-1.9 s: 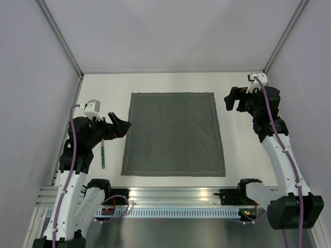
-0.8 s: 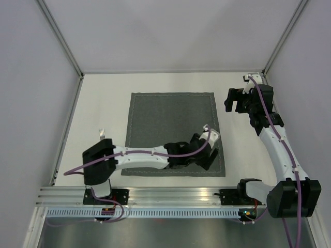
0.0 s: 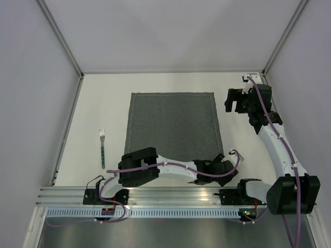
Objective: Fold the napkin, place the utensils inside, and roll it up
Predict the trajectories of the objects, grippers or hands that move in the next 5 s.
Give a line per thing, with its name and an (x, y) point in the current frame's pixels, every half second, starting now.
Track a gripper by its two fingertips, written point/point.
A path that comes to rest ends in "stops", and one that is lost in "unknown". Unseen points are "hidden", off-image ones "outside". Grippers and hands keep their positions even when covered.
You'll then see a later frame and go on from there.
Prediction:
grey cloth napkin: (173, 135) (174, 135) (175, 135) (167, 131) (160, 126) (158, 123) (157, 122) stops
robot's left gripper: (219, 168)/(227, 177) (223, 170)/(224, 172) (223, 168)/(223, 168) (195, 128)/(195, 128) (164, 108)/(164, 108) (154, 100)/(154, 100) (146, 97)/(146, 97) (143, 93)/(143, 93) (140, 92)/(140, 92) (140, 92)/(140, 92) (131, 97)/(140, 92)
robot's right gripper: (226, 103)/(244, 102) (226, 103)/(244, 102) (226, 103)/(243, 102) (223, 106)/(240, 104) (220, 108)/(236, 106) stops

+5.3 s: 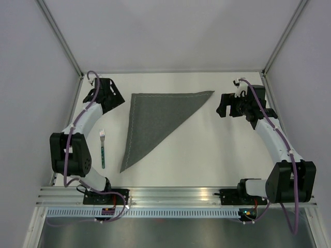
fork with green handle: (102, 149) (102, 149) (103, 148) (106, 139) (111, 116) (145, 113) (165, 126) (168, 128) stops
robot's left gripper: (109, 109)/(121, 102) (94, 141)/(105, 135) (102, 145)/(107, 142) (104, 138)/(104, 138) (103, 106)/(103, 106) (157, 104)/(157, 104) (170, 125)/(170, 125) (173, 124)/(173, 124) stops

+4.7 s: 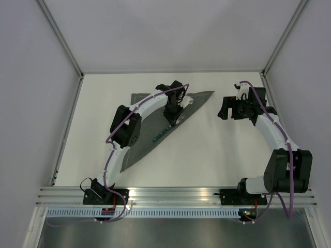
robot's left gripper: (174, 125)/(174, 125) (173, 123)/(176, 125) (170, 108)/(176, 112) (114, 81)/(126, 81) (91, 92)/(103, 91) (89, 99)/(101, 97) (89, 101)/(101, 99) (91, 101)/(103, 99) (93, 101)/(104, 99) (96, 101)/(108, 99) (111, 98)/(122, 97)
robot's right gripper: (219, 114)/(233, 113) (219, 114)/(233, 113) (215, 114)/(229, 111) (161, 139)/(169, 125) (138, 170)/(139, 155) (129, 173)/(129, 158) (126, 173)/(126, 160) (125, 170)/(125, 163) (125, 165)/(125, 164) (127, 146)/(128, 144) (150, 126)/(151, 125)

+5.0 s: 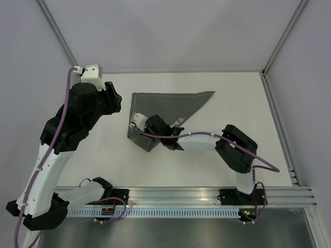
robot's left gripper: (110, 98)/(121, 97) (131, 101)/(141, 101) (145, 109)/(153, 109) (150, 118)/(158, 118) (153, 123)/(161, 123) (157, 125)/(164, 124) (159, 123)/(166, 123) (159, 123)/(166, 123) (159, 122)/(166, 122) (157, 115)/(164, 115) (146, 112)/(153, 110)
robot's right gripper: (148, 127)/(149, 126) (169, 119)/(169, 118) (175, 117)/(176, 116) (178, 115)/(179, 115) (181, 117)/(188, 111) (197, 94)/(206, 91) (211, 97)/(219, 99) (208, 94)/(214, 96) (210, 96)/(211, 97) (204, 88)/(205, 88) (181, 97)/(182, 97)

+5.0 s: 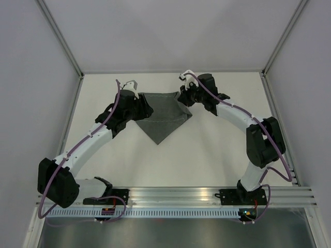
robot's left gripper: (145, 112)/(152, 110) (141, 112)/(149, 110) (141, 112)/(148, 110) (141, 112)/(148, 110) (141, 112)/(149, 110) (142, 113)/(150, 111) (143, 114)/(150, 112) (142, 115)/(150, 113) (141, 115)/(149, 113) (139, 118)/(145, 116) (136, 127)/(136, 127)
robot's right gripper: (179, 99)/(180, 98) (172, 105)/(172, 104) (174, 99)/(174, 99) (174, 98)/(175, 97) (166, 113)/(166, 112) (163, 126)/(163, 125) (159, 127)/(159, 127) (157, 132)/(158, 130) (157, 137)/(159, 131) (166, 125)/(169, 121) (177, 106)/(181, 102)

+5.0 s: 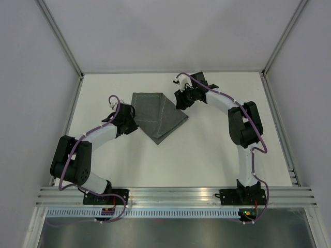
grey cloth napkin: (157, 115) (157, 115) (164, 115) (170, 114) stops
robot's left gripper: (136, 128)/(136, 128) (138, 124)/(138, 124) (145, 116)/(145, 116) (149, 112)/(151, 111) (135, 100)/(141, 98) (128, 93)/(135, 91) (128, 93)/(136, 92) (135, 99)/(142, 98) (140, 101)/(148, 102) (142, 101)/(149, 102) (143, 108)/(148, 109)
robot's right gripper: (177, 107)/(181, 103) (180, 115)/(184, 111) (184, 123)/(188, 120) (185, 129)/(189, 126) (187, 118)/(195, 112) (175, 135)/(179, 123) (173, 136)/(175, 124) (173, 138)/(174, 129) (172, 136)/(172, 129) (172, 133)/(172, 131) (175, 133)/(175, 132)

